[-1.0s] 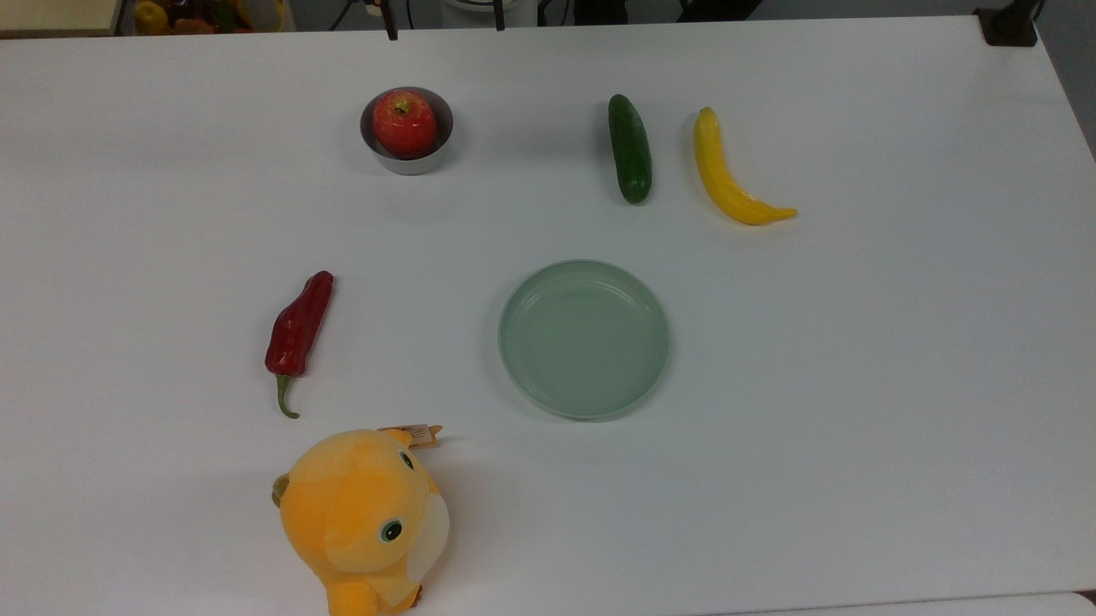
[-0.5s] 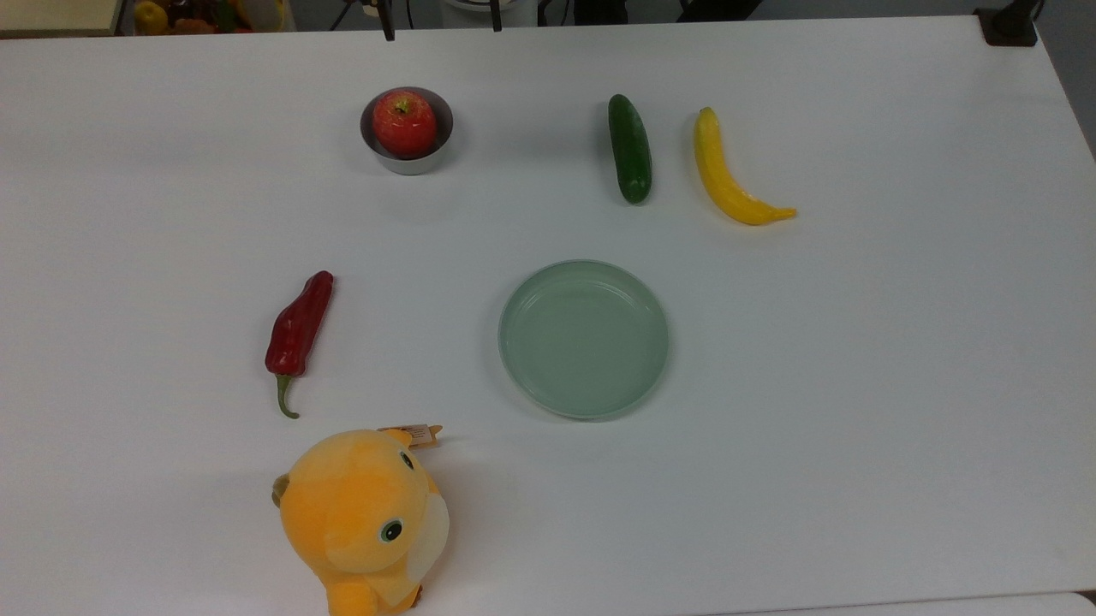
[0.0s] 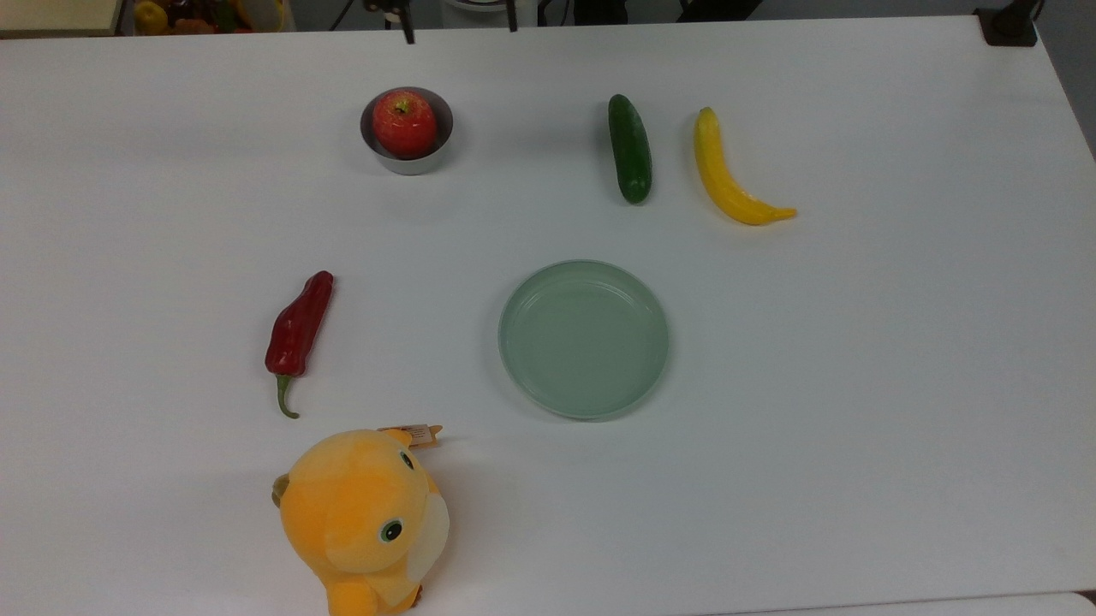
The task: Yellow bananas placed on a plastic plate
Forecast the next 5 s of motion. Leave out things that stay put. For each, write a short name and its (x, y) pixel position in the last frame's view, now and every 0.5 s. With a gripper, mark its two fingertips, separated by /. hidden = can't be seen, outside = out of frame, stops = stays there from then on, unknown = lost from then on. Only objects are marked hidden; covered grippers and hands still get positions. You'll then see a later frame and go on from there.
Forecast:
yellow banana: (728, 180) (728, 180) (728, 180) (728, 180) (728, 180) (728, 178) (729, 181) (699, 197) (622, 250) (593, 326) (591, 352)
gripper: (420, 43)/(511, 31) (584, 40)/(660, 10) (664, 66)/(731, 41) (676, 113)/(741, 93) (671, 158)/(734, 143) (688, 165)/(712, 159) (691, 166)/(712, 162) (657, 167)/(683, 166) (563, 213)/(591, 211) (551, 298)/(577, 295) (553, 329)/(580, 326)

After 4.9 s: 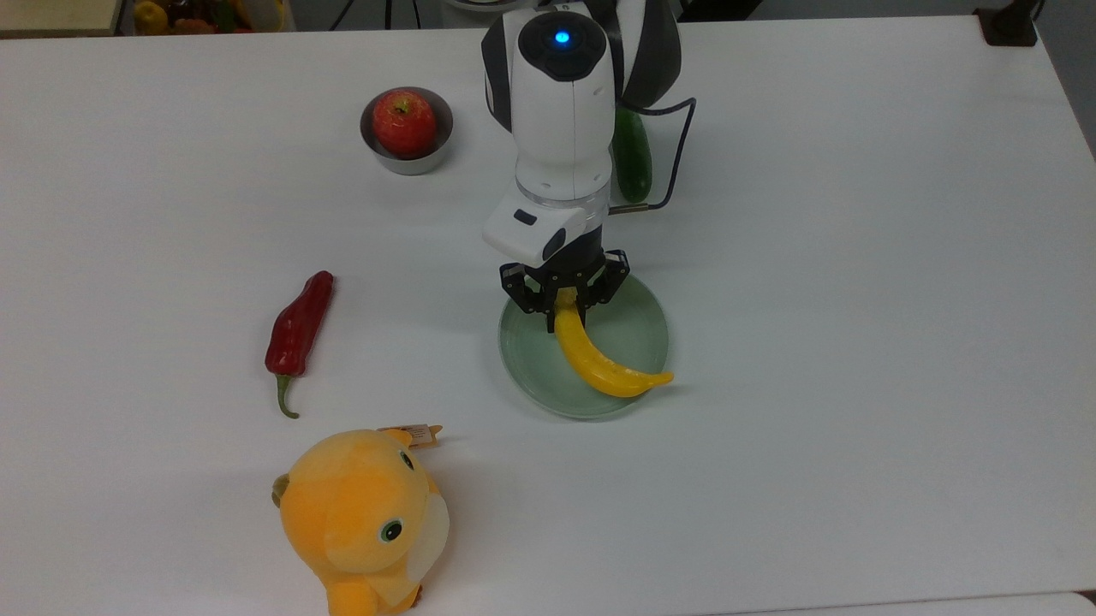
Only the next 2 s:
gripper: (554, 326)/(580, 323) (527, 328)/(595, 319) (458, 232)/(546, 230) (370, 46)/(464, 53) outside

